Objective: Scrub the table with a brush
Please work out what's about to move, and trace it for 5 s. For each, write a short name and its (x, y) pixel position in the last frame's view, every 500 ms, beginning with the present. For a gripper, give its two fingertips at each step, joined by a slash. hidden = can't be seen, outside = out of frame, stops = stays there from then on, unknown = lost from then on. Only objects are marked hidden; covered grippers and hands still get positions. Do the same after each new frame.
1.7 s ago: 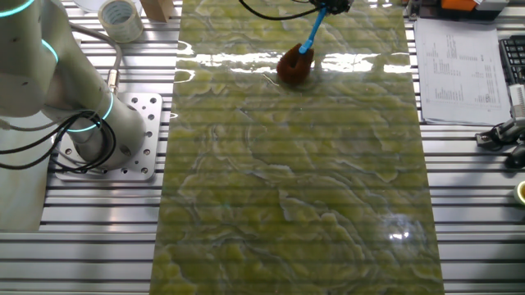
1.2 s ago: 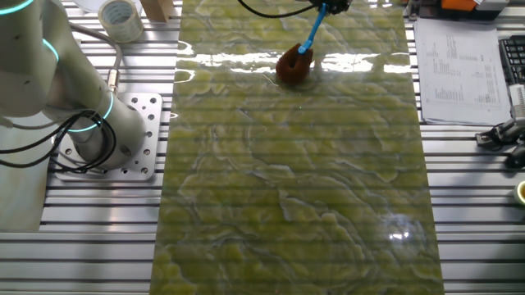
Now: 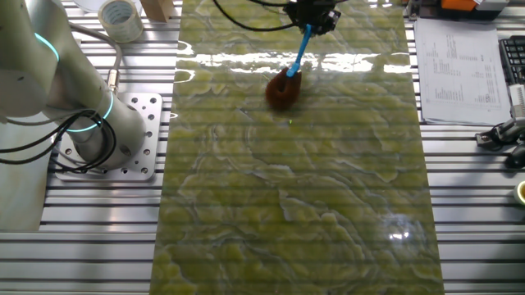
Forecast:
brown brush with blue handle: (290, 73) (284, 62) (279, 52) (275, 43) (279, 45) (287, 51) (292, 56) (291, 60) (287, 61) (283, 62) (281, 63)
gripper: (303, 36)/(309, 38) (304, 26)/(308, 29) (305, 17)/(309, 21) (306, 13)/(309, 17) (305, 11)/(309, 15) (306, 15)/(311, 17) (305, 21)/(311, 22) (305, 25)/(310, 27) (305, 25)/(310, 27) (301, 27)/(306, 29) (292, 29)/(297, 31)

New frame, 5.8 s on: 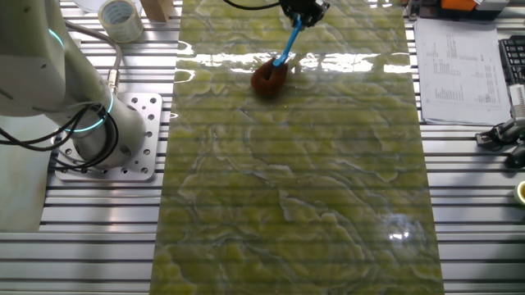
brown brush with blue handle: (276, 65) (286, 59) (293, 52) (299, 43) (301, 39) (297, 41) (285, 46) (292, 41) (288, 44) stops
gripper: (295, 30)/(300, 32) (303, 26)/(309, 28) (311, 18)/(316, 20) (319, 9)/(324, 12) (324, 4)/(329, 7) (314, 9)/(319, 12) (301, 13)/(306, 15) (314, 8)/(319, 11) (308, 10)/(313, 13) (304, 12)/(309, 15) (319, 7)/(324, 10)

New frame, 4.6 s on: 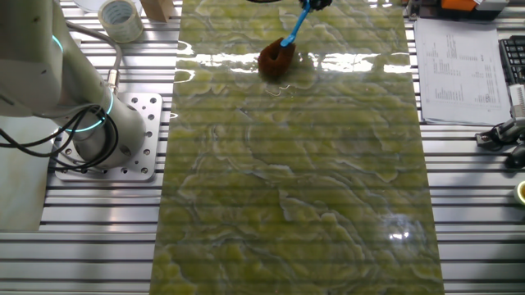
brown brush with blue handle: (284, 46) (285, 46) (287, 46) (283, 47) (296, 39) (300, 36) (283, 43) (281, 42) (291, 37) (301, 37) (310, 37)
gripper: (308, 11)/(313, 14) (318, 7)/(323, 10) (305, 14)/(310, 16) (303, 14)/(308, 16) (322, 6)/(327, 9) (317, 8)/(322, 11) (302, 14)/(306, 18) (301, 12)/(305, 16) (318, 5)/(323, 8) (325, 1)/(330, 4) (325, 1)/(330, 3)

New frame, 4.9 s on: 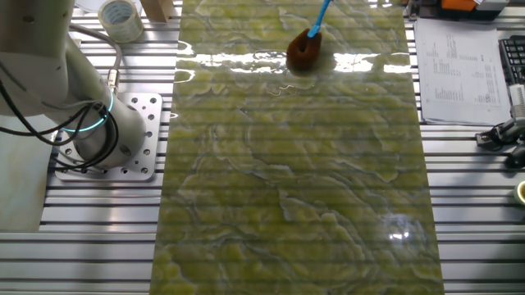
brown brush with blue handle: (309, 37) (311, 38) (307, 40) (301, 43) (303, 46) (304, 47) (304, 47) (297, 29) (228, 1) hidden hidden
gripper: (325, 1)/(330, 3) (324, 2)/(330, 4) (319, 3)/(324, 5) (311, 6)/(316, 7) (311, 1)/(317, 4) outside (324, 9)/(330, 13) (350, 34)/(350, 34) (351, 34)/(351, 34) (351, 38)/(351, 38) (365, 69)/(365, 69)

